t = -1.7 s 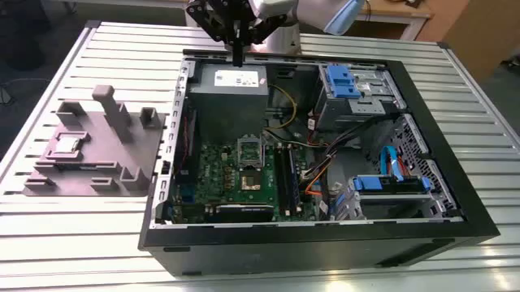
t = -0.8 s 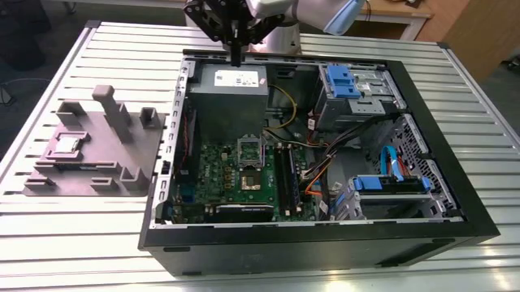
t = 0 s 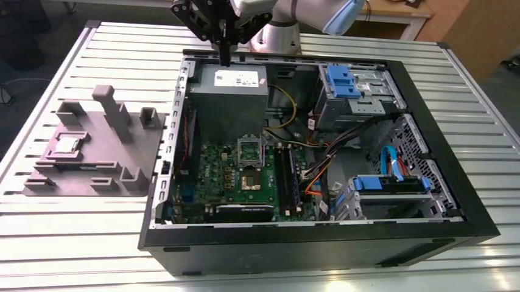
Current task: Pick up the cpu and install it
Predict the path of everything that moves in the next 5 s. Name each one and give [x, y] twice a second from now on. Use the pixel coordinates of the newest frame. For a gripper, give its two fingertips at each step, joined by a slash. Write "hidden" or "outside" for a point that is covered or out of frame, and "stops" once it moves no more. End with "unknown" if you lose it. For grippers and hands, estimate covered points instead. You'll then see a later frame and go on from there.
gripper: [227, 67]/[227, 67] [226, 67]/[226, 67] [224, 67]/[224, 67] [223, 67]/[223, 67] [222, 67]/[222, 67] [219, 67]/[219, 67] [217, 67]/[217, 67] [215, 67]/[215, 67] stops

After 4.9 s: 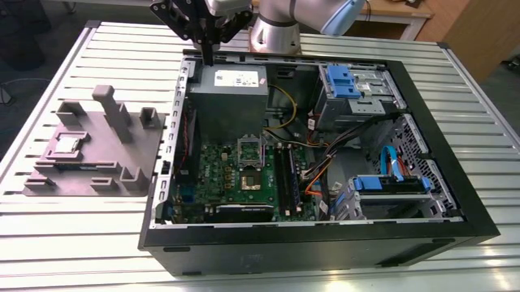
gripper: [211, 67]/[211, 67] [210, 67]/[209, 67] [209, 67]/[209, 67] [208, 67]/[208, 67] [207, 67]/[207, 67] [206, 67]/[206, 67] [203, 67]/[202, 66] [201, 66]/[200, 66] [200, 66]/[200, 66] [194, 66]/[194, 66] [193, 66]/[193, 66]

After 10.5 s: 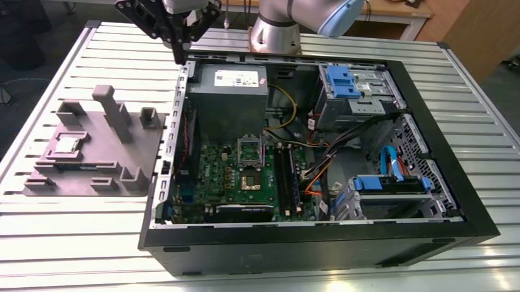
gripper: [184, 66]/[184, 66] [183, 66]/[183, 66] [182, 66]/[182, 66] [176, 66]/[176, 66] [176, 66]/[176, 66] [174, 66]/[174, 66] [168, 66]/[168, 66] [164, 66]/[164, 66] [162, 66]/[161, 66] [158, 66]/[158, 66] [156, 66]/[156, 66]

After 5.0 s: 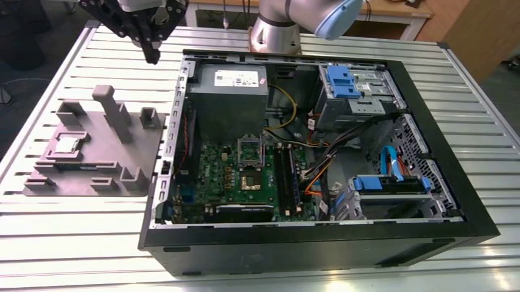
gripper: [156, 66]/[156, 66] [153, 66]/[153, 66] [151, 66]/[150, 66] [147, 66]/[147, 66] [142, 66]/[142, 66] [133, 66]/[132, 66] [122, 66]/[122, 66] [113, 66]/[113, 66] [106, 66]/[106, 66] [103, 66]/[103, 66] [101, 66]/[100, 66]

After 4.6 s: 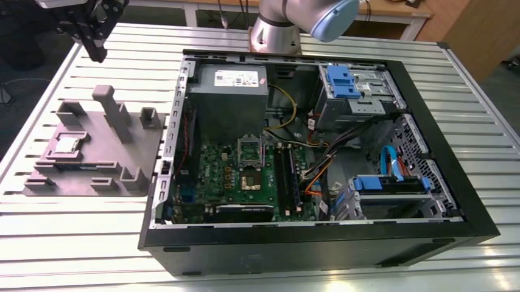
gripper: [102, 66]/[102, 66] [100, 66]/[100, 66] [97, 66]/[97, 66] [94, 66]/[94, 66] [92, 66]/[92, 66] [90, 66]/[90, 66] [89, 66]/[89, 66] [87, 66]/[87, 66] [86, 66]/[86, 66] stops

